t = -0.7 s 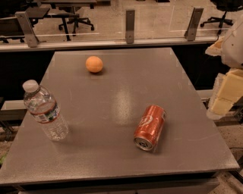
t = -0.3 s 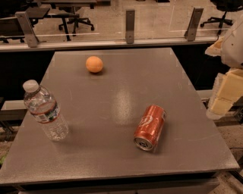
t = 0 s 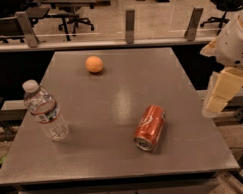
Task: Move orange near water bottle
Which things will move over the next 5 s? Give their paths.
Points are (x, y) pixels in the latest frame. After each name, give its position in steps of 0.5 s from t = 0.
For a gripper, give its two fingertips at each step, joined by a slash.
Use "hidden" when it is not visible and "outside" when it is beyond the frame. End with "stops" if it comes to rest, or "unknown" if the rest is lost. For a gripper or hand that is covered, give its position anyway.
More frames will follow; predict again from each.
robot gripper: (208, 114)/(202, 52) (176, 100)/(178, 49) (150, 91)/(158, 47) (130, 86)/(141, 47) (118, 84)/(129, 48) (105, 82)/(118, 49) (97, 81)/(109, 50) (91, 80)/(102, 51) (87, 79)/(98, 52) (87, 77)/(95, 57) (89, 76)/(95, 61)

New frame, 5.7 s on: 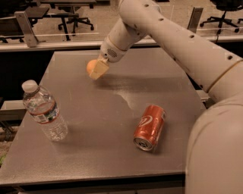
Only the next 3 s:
orange: (95, 68) (95, 75) (92, 86) (86, 99) (84, 106) (82, 110) (81, 114)
robot gripper: (93, 77)/(98, 62) (94, 86)/(98, 68) (92, 98)/(95, 77) (87, 111)/(89, 88) (84, 119)/(87, 94) (83, 123)/(85, 99) (82, 127)/(84, 103)

